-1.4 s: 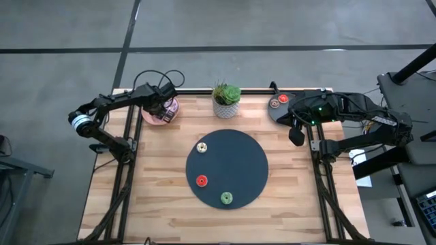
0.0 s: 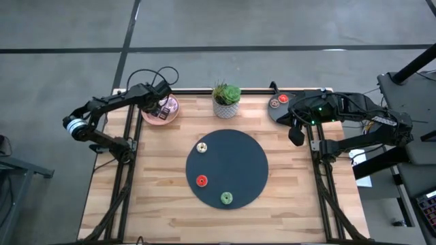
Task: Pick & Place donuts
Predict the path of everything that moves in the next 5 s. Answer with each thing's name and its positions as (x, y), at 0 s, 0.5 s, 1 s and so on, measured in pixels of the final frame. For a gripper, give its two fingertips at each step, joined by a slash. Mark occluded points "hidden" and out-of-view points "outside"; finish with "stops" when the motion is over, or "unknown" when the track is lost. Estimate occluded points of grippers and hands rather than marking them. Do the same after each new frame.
robot's left gripper: (148, 107)/(153, 109) (150, 109)/(155, 112) (151, 112)/(155, 114) (150, 111)/(157, 114) (153, 104)/(159, 108) (173, 101)/(179, 105) (191, 123)/(196, 129) (199, 133)/(202, 140) stops
robot's right gripper: (276, 121)/(276, 121) (276, 121)/(276, 121) (276, 121)/(276, 121) (276, 121)/(276, 121) (276, 121)/(276, 121) (276, 121)/(276, 121) (277, 122)/(277, 122) (277, 122)/(277, 122) (284, 125)/(284, 125) (282, 130)/(282, 130) (279, 133)/(279, 133)

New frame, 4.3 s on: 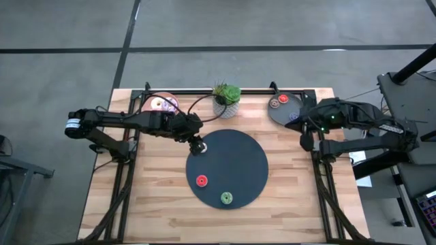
robot's left gripper: (200, 132)/(204, 139) (201, 132)/(204, 139) (200, 132)/(204, 139) (196, 139)/(199, 147) (191, 142)/(193, 149) (189, 143)/(190, 151) (186, 141)/(188, 148) (187, 139)/(190, 148) (191, 141)/(194, 151) (197, 144)/(198, 154) (200, 144)/(202, 153)
robot's right gripper: (285, 126)/(285, 126) (280, 133)/(280, 133) (280, 132)/(280, 132) (279, 132)/(279, 132) (275, 134)/(275, 134) stops

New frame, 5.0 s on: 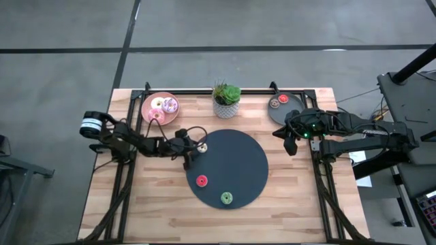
small white donut with dark drizzle: (202, 147) (202, 147) (202, 147) (202, 147) (202, 147) (205, 146) (219, 137) (228, 130) (234, 127) stops
robot's left gripper: (200, 144)/(202, 153) (201, 143)/(203, 152) (201, 143)/(203, 153) (202, 143)/(204, 152) (202, 145)/(204, 152) (203, 144)/(205, 152) (218, 135)/(220, 142) (228, 124)/(230, 133) (232, 122)/(234, 131) (236, 121)/(237, 130) (236, 121)/(237, 130)
robot's right gripper: (272, 134)/(272, 134) (272, 134)/(272, 134) (272, 134)/(272, 134) (272, 134)/(272, 134) (272, 134)/(272, 134) (272, 135)/(272, 135) (272, 134)/(272, 134) (272, 134)/(272, 134) (266, 128)/(267, 123) (255, 130)/(257, 120) (248, 131)/(250, 117)

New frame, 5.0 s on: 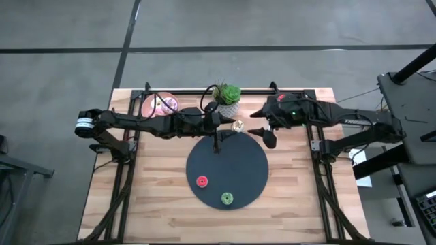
small white donut with dark drizzle: (237, 126) (236, 129) (233, 131) (232, 133) (231, 135) stops
robot's left gripper: (236, 121)/(237, 130) (234, 123)/(236, 132) (232, 125)/(233, 134) (231, 125)/(232, 134) (230, 129)/(231, 138) stops
robot's right gripper: (248, 131)/(250, 117) (249, 133)/(249, 118) (249, 137)/(247, 122) (249, 136)/(247, 121) (244, 138)/(242, 124) (239, 142)/(237, 128) (234, 141)/(233, 128) stops

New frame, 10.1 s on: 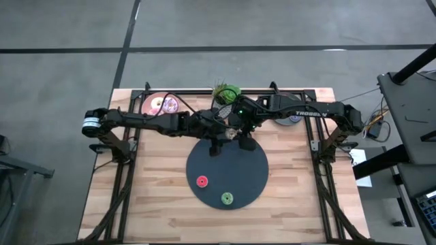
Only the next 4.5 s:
small white donut with dark drizzle: (231, 133) (233, 135) (241, 124) (249, 113) (263, 107) (274, 101) hidden hidden hidden hidden
robot's left gripper: (231, 127)/(232, 139) (225, 121)/(227, 133) stops
robot's right gripper: (233, 139)/(232, 132) (235, 140)/(234, 133) (242, 134)/(242, 127) (249, 118)/(250, 112) (262, 113)/(264, 107) (272, 111)/(276, 106) (277, 112)/(282, 108) (278, 113)/(283, 110) (276, 114)/(281, 111) (274, 114)/(279, 111)

